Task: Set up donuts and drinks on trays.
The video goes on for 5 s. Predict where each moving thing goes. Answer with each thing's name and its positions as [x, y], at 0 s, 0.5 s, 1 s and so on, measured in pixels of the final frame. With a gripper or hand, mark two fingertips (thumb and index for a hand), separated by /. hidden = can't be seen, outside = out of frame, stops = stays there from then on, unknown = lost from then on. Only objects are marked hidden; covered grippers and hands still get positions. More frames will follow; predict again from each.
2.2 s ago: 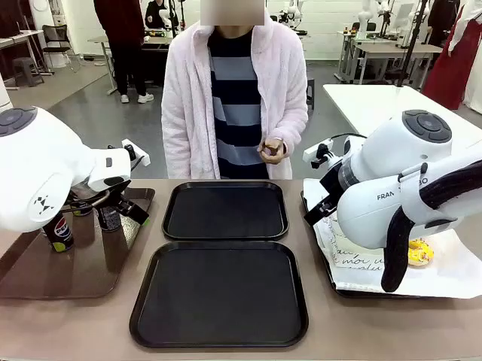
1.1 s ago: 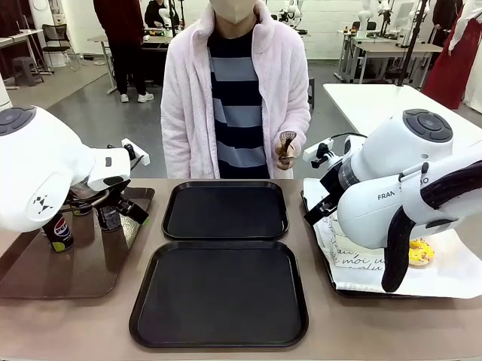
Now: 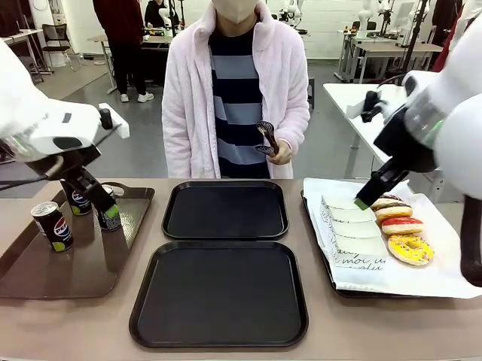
metal tongs: [269, 142] [268, 142] [267, 143] [268, 143] [270, 144] [276, 146] [282, 148] [354, 156] [404, 168] [396, 171] [379, 164]
dark purple glazed donut: [383, 204] [383, 204] [383, 204] [383, 204] [383, 204] [383, 204] [383, 204] [383, 204] [383, 204] [379, 197] [371, 180]
white paper box with script: [344, 209] [344, 209] [344, 209] [344, 209] [344, 209] [344, 209] [344, 209] [344, 209] [344, 209] [342, 207] [335, 200]
hand on the right: [274, 147]/[268, 158] [274, 147]/[268, 158] [274, 147]/[267, 159] [275, 148]/[269, 160] [276, 150]/[272, 161] [283, 150]/[279, 162] [291, 150]/[286, 162] [358, 149]/[365, 160] [398, 160]/[415, 167] [391, 164]/[405, 173] [372, 158]/[384, 168]
robot's left gripper: [114, 214]/[90, 191] [114, 218]/[90, 195] [82, 184]/[64, 187] [5, 147]/[8, 176] outside outside outside outside outside outside outside
robot's right gripper: [388, 181]/[359, 205] [389, 183]/[361, 206] [422, 194]/[399, 189] outside/[477, 161] outside outside outside stops

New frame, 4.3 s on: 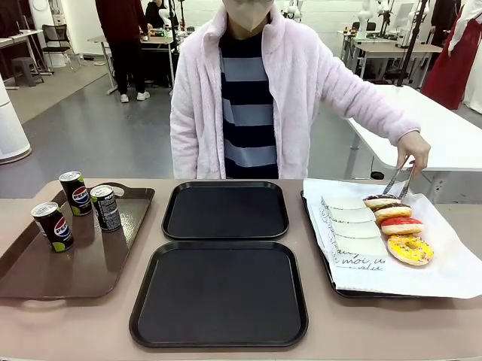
metal tongs: [403, 174] [386, 167] [369, 160] [352, 153] [296, 152] [267, 154] [265, 154] [281, 155] [292, 156] [283, 158] [269, 159]
dark purple glazed donut: [383, 204] [375, 187] [367, 170] [359, 153] [278, 149] [233, 158] [224, 174] [244, 227] [269, 292] [267, 296] [267, 296]
white paper box with script: [344, 209] [338, 203] [332, 197] [325, 190] [253, 182] [224, 181] [223, 188] [243, 241] [268, 303] stops
hand on the left: outside outside outside [307, 183]/[308, 199] [237, 169]/[239, 185] [208, 164]/[210, 180] [207, 171]/[207, 186] [223, 223]/[223, 240] [241, 265]/[243, 284] [216, 194]/[212, 202] [192, 165]/[188, 169]
hand on the right: [398, 167]/[413, 174] [380, 160]/[392, 170] [361, 154]/[371, 165] [343, 147]/[349, 161] [303, 146]/[305, 158] [280, 147]/[279, 159] [275, 150]/[278, 164] [280, 151]/[285, 165] [284, 151]/[288, 164] [278, 154]/[280, 166] [270, 158]/[269, 170]
robot's left gripper: outside outside [19, 186]/outside [27, 188]/outside [31, 188]/outside [35, 189]/outside [57, 198]/[17, 198] [59, 207]/[19, 208] [63, 213]/[24, 215] [68, 220]/[31, 222] [57, 227]/[52, 227]

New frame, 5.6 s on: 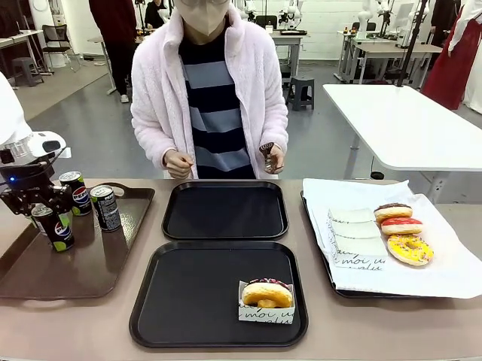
black Pepsi can: [53, 226] [41, 218] [29, 209] [17, 200] [81, 228] [144, 255] [183, 271] stops
metal tongs: [269, 157] [320, 164] [372, 170] [423, 177] [397, 167] [371, 157] [342, 150] [308, 150] [265, 151] [267, 151] [288, 143]
chocolate glazed donut: [392, 213] [392, 213] [391, 213] [391, 213] [380, 184] [368, 156] [341, 138] [291, 134] [232, 153] [228, 168] [240, 188]
white paper box with script: [352, 223] [352, 223] [352, 223] [352, 223] [350, 216] [348, 210] [311, 197] [221, 176] [227, 174] [228, 177] [239, 197]
hand on the left: [193, 162]/[189, 166] [200, 160]/[196, 164] [206, 158]/[203, 162] [213, 156]/[210, 160] [258, 170]/[256, 178] [303, 184]/[302, 195] [295, 183]/[294, 196] [209, 161]/[206, 171] [211, 159]/[212, 168] [210, 163]/[211, 173] [223, 186]/[225, 197]
hand on the right: [271, 157]/[271, 170] [321, 161]/[325, 174] [372, 164]/[379, 177] [422, 168]/[432, 181] [392, 162]/[402, 174] [363, 156]/[371, 166] [337, 151]/[342, 161] [314, 147]/[313, 161] [281, 146]/[278, 156] [277, 148]/[275, 158] [289, 147]/[285, 160]
robot's left gripper: [57, 226]/[49, 226] [35, 197]/[9, 196] [22, 193]/outside [24, 194]/outside [102, 226]/[77, 219] [179, 272]/[158, 260] [196, 276]/[177, 264] [199, 272]/[178, 259] [206, 271]/[174, 252] [203, 264]/[170, 246] [166, 224]/[130, 207]

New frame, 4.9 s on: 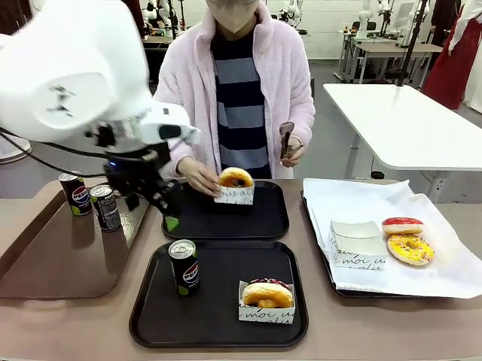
metal tongs: [287, 143] [294, 143] [280, 146] [261, 147] [261, 146] [276, 149] [299, 148] [311, 148] [312, 149] [329, 152] [412, 170]
chocolate glazed donut: [236, 182] [258, 213] stops
white paper box with script: [234, 192] [257, 220] stops
white paper box with script: [355, 236] [355, 236] [355, 236] [355, 236] [355, 236] [355, 236] [356, 236] [351, 226] [309, 178] [221, 153] [222, 152]
hand on the left: [219, 180]/[221, 192] [240, 208]/[243, 219] [203, 171]/[203, 178] [179, 164]/[179, 170] [179, 162]/[180, 168] [203, 161]/[203, 168] [287, 175]/[283, 182] [334, 214]/[328, 224] [292, 171]/[293, 185] [204, 144]/[209, 156] [205, 143]/[209, 154]
hand on the right: [288, 147]/[284, 160] [291, 146]/[288, 157] [279, 149]/[276, 160] [260, 152]/[257, 163] [262, 151]/[258, 163] [276, 152]/[271, 164] [294, 147]/[291, 159] [302, 148]/[302, 158] [305, 148]/[307, 160] [330, 147]/[335, 165] [407, 160]/[428, 167]
robot's left gripper: [176, 230]/[141, 212] [118, 211]/[80, 200] [100, 205]/[61, 197] [103, 205]/[64, 197] [114, 184]/[78, 184] [122, 175]/[87, 174] [122, 176]/[87, 176] [122, 177]/[87, 176] [120, 185]/[86, 185] [120, 196]/[86, 195] [121, 200]/[87, 199]

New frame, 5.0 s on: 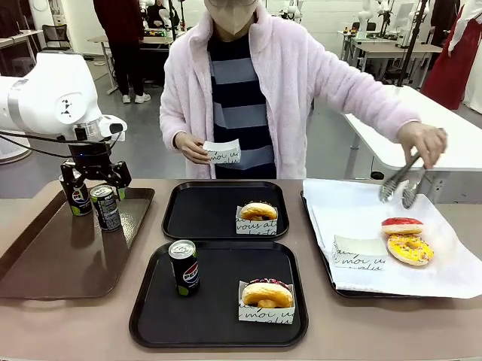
black Pepsi can: [106, 208] [106, 208] [106, 207] [104, 203] [95, 187] [92, 177] [92, 181] [85, 188] [78, 195] [92, 195] [111, 194]
metal tongs: [412, 170] [437, 191] [408, 173] [327, 155] [284, 149] [269, 142] [284, 136] [280, 137] [276, 138] [279, 139] [284, 141]
red glazed donut: [402, 226] [402, 226] [379, 201] [310, 161] [255, 155] [220, 154] [224, 162] [238, 175] [253, 188] [256, 190] [256, 190]
white paper box with script: [222, 152] [225, 152] [229, 159] [227, 164] [225, 162] [222, 162] [225, 169] [240, 181] [255, 193] stops
hand on the left: [205, 143]/[209, 154] [209, 142]/[211, 153] [212, 149]/[215, 161] [209, 153]/[213, 166] [207, 151]/[211, 162] [204, 151]/[208, 161] [201, 154]/[203, 164] [199, 157]/[198, 165] [196, 160]/[193, 167] [219, 166]/[216, 173] [247, 173]/[246, 180]
hand on the right: [407, 160]/[428, 167] [432, 182]/[448, 199] [408, 165]/[421, 176] [334, 151]/[341, 164] [292, 145]/[293, 155] [276, 142]/[273, 152] [288, 143]/[284, 156] [283, 144]/[279, 156] [277, 144]/[274, 156] [279, 145]/[276, 156] [283, 145]/[279, 156]
robot's left gripper: [121, 200]/[87, 199] [121, 207]/[87, 206] [109, 211]/[101, 211] [108, 207]/[101, 206] [104, 178]/[81, 178] [102, 178]/[78, 179] [125, 179]/[102, 178] [138, 189]/[117, 186] [82, 198]/[62, 194] [83, 199]/[64, 195] [88, 200]/[68, 196]

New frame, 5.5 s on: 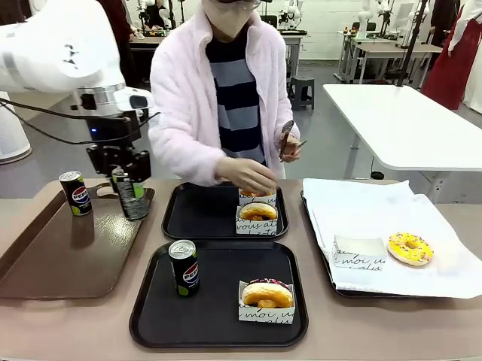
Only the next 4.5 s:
black Pepsi can: [130, 193] [106, 201] [82, 208] [66, 213] [92, 203] [135, 193] [145, 190] [150, 189] [132, 188] [86, 194]
metal tongs: [288, 142] [309, 152] [330, 161] [366, 183] [385, 203] [380, 201] [280, 132] [258, 134] [290, 126] [294, 128]
yellow sprinkled donut: [410, 249] [410, 249] [410, 249] [410, 249] [404, 242] [386, 226] [247, 134] [225, 151] [242, 188] [255, 238]
white paper box with script: [360, 253] [310, 217] [261, 181] [206, 160] [208, 160] [215, 162] [226, 159] [227, 159] [245, 199] [256, 248]
hand on the left: [276, 179]/[276, 188] [252, 169]/[252, 178] [228, 160]/[229, 169] [191, 151]/[191, 163] [191, 148]/[193, 160] [197, 150]/[200, 162] [208, 149]/[213, 159] [209, 150]/[213, 159] [222, 185]/[227, 199] [234, 228]/[236, 248]
hand on the right: [286, 145]/[282, 156] [301, 149]/[304, 161] [315, 153]/[326, 166] [349, 165]/[362, 182] [367, 186]/[381, 195] [364, 187]/[380, 199] [293, 132]/[291, 143] [274, 138]/[269, 147] [291, 135]/[283, 145] [291, 135]/[285, 144]
robot's left gripper: [136, 197]/[117, 192] [165, 196]/[147, 192] [113, 207]/[98, 201] [71, 216]/[57, 208] [95, 205]/[80, 198] [142, 197]/[125, 191] [154, 193]/[137, 188] [160, 191]/[142, 187] [155, 192]/[140, 188] [82, 199]/[72, 190]

